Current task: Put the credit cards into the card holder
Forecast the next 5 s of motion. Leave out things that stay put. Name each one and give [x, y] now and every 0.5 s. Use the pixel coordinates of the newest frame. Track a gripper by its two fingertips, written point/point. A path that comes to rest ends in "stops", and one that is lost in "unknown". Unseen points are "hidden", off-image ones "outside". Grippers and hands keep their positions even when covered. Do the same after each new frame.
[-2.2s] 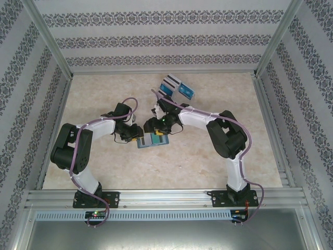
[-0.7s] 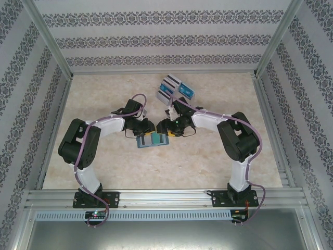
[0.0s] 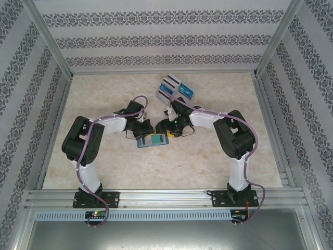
green credit card: [158, 137] [158, 137] [157, 137] [155, 137] [151, 135] [155, 136] [155, 136] [154, 136] [153, 136] [150, 136] hidden
robot's left gripper: [153, 134]/[153, 134] [154, 134]/[154, 134] [154, 134]/[154, 134] [152, 132]/[153, 132] [143, 131]/[149, 128] [129, 130]/[135, 126] [128, 138]/[133, 135] [129, 141]/[133, 138] stops
robot's right gripper: [156, 134]/[166, 136] [154, 132]/[163, 135] [153, 132]/[162, 134] [151, 131]/[160, 133] [145, 126]/[154, 129] [134, 125]/[141, 127] [155, 133]/[164, 135] [154, 134]/[163, 136] [151, 134]/[160, 136] [142, 130]/[151, 132] [135, 134]/[144, 135]

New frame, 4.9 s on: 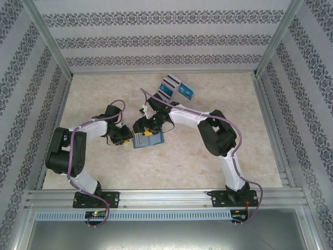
robot's left gripper: [129, 140]/[132, 139] [126, 126]/[130, 124] [143, 105]/[148, 103] [148, 107]/[153, 105] stops
robot's right gripper: [135, 133]/[144, 134] [153, 111]/[162, 113] [190, 87]/[202, 84] [187, 89]/[198, 85] [185, 93]/[196, 88] [186, 92]/[197, 87] [187, 91]/[198, 86] [188, 87]/[199, 83] [186, 88]/[198, 84] [186, 92]/[197, 87] [188, 89]/[198, 85]

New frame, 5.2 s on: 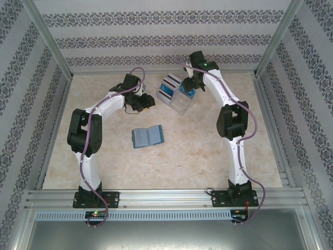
blue credit card: [187, 91] [187, 91] [187, 91] [188, 90] [188, 89] [189, 89] [189, 86] [190, 83] [190, 80] [179, 95] [166, 115]
robot's left gripper: [149, 108]/[154, 105] [149, 108]/[154, 105] [149, 108]/[154, 105] [149, 108]/[154, 105] [149, 108]/[154, 105] [149, 108]/[154, 105] [149, 108]/[154, 105] [150, 108]/[155, 106] [150, 108]/[155, 106] [140, 120]/[146, 117] [129, 137]/[135, 135]
robot's right gripper: [188, 88]/[198, 85] [187, 90]/[197, 86] [188, 91]/[197, 87] [189, 89]/[198, 85] [191, 88]/[197, 85] [192, 87]/[194, 86] [193, 86]/[194, 85] [193, 84]/[194, 84] [192, 82]/[192, 82] [183, 91]/[183, 91] [156, 132]/[156, 132]

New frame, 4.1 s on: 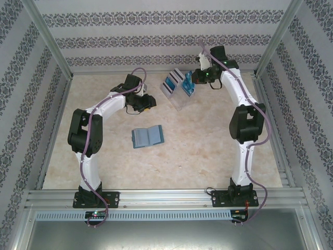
blue credit card: [190, 80] [177, 99] [164, 118] [152, 134] [151, 133] [150, 135] [148, 138] [146, 138] stops
robot's left gripper: [150, 108]/[155, 106] [135, 125]/[140, 123] [130, 140]/[135, 137] [131, 141]/[136, 139] stops
robot's right gripper: [192, 80]/[193, 80] [174, 103]/[175, 103] [156, 132]/[156, 132] [154, 133]/[155, 133] [152, 133]/[152, 133] [151, 135]/[151, 135] [151, 138]/[151, 138] [145, 138]/[147, 139] [149, 136]/[155, 137] [146, 138]/[152, 139] [146, 140]/[152, 140]

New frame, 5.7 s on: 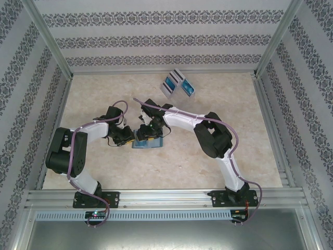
teal card holder: [147, 139] [147, 139] [146, 139] [143, 139] [142, 139] [148, 140] [148, 140] [147, 139] [147, 135] [151, 130] [155, 128]
robot's left gripper: [132, 141]/[134, 140] [132, 141]/[134, 140] [132, 141]/[134, 140] [133, 141]/[134, 140] [133, 145]/[134, 144] [143, 149]/[147, 146] [121, 120]/[127, 116] [145, 109]/[147, 108] [147, 125]/[148, 124] [147, 126]/[148, 125] [150, 128]/[151, 127]
robot's right gripper: [140, 141]/[147, 140] [155, 128]/[161, 129] [157, 141]/[164, 142] [140, 136]/[146, 137] [138, 137]/[144, 137] [142, 126]/[148, 127] [155, 125]/[161, 126] [151, 153]/[155, 152] [147, 148]/[152, 148] [157, 129]/[162, 129] [161, 126]/[166, 126]

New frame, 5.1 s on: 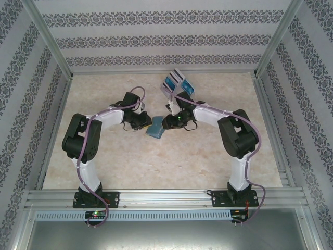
robot's left gripper: [150, 126]/[151, 125] [151, 118]/[153, 117] [152, 121]/[153, 120] stops
robot's right gripper: [164, 127]/[169, 127] [164, 131]/[169, 128] [161, 132]/[166, 128] [157, 132]/[162, 128] [157, 129]/[159, 128] [162, 127]/[162, 126] [159, 124]/[163, 123] [163, 118]/[168, 118] [159, 123]/[163, 122] [160, 124]/[161, 124] [159, 126]/[160, 125]

